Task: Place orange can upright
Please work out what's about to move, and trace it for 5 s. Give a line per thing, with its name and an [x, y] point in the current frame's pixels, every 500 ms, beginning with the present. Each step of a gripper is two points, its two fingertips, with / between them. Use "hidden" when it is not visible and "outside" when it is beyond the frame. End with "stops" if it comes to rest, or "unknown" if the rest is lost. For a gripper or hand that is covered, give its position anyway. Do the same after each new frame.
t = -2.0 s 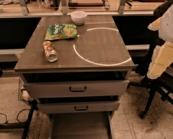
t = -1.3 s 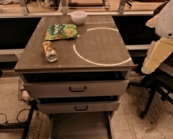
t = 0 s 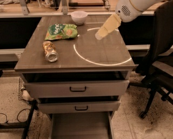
robot gripper: [98, 37]/[118, 18] [89, 32]/[112, 16] [81, 27]/[106, 13] [72, 30]/[100, 18] [64, 33]/[94, 22] [56, 37]/[88, 28] [51, 42]/[84, 34] [48, 44]/[81, 36] [45, 45]/[78, 34] [44, 44]/[78, 35] [43, 43]/[78, 37]

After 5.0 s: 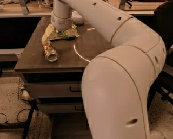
orange can: [50, 51] [50, 51] [50, 51] [50, 51] [50, 51] [50, 51] [51, 50] [50, 50] [50, 49] [50, 48] [50, 42]
robot gripper: [43, 43]/[78, 37] [39, 43]/[75, 38] [36, 45]/[72, 41] [34, 48]/[70, 43] [32, 50]/[68, 44] [35, 53]/[66, 46] [42, 56]/[61, 50] [43, 55]/[58, 49] [44, 54]/[57, 48] [44, 53]/[57, 47] [44, 46]/[57, 40]

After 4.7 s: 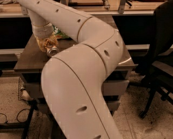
orange can: [50, 47] [50, 39] [50, 34] [50, 30] [50, 29] [50, 28] [50, 29] [49, 31] [49, 33] [49, 36] [48, 39]
robot gripper: [44, 51]/[57, 46] [44, 43]/[57, 38] [42, 35]/[55, 29] [39, 30]/[52, 24] [39, 29]/[50, 23] [39, 28]/[48, 21] [39, 29]/[48, 22] [40, 31]/[47, 24] [40, 33]/[47, 26] [39, 36]/[47, 29] [39, 40]/[46, 33]

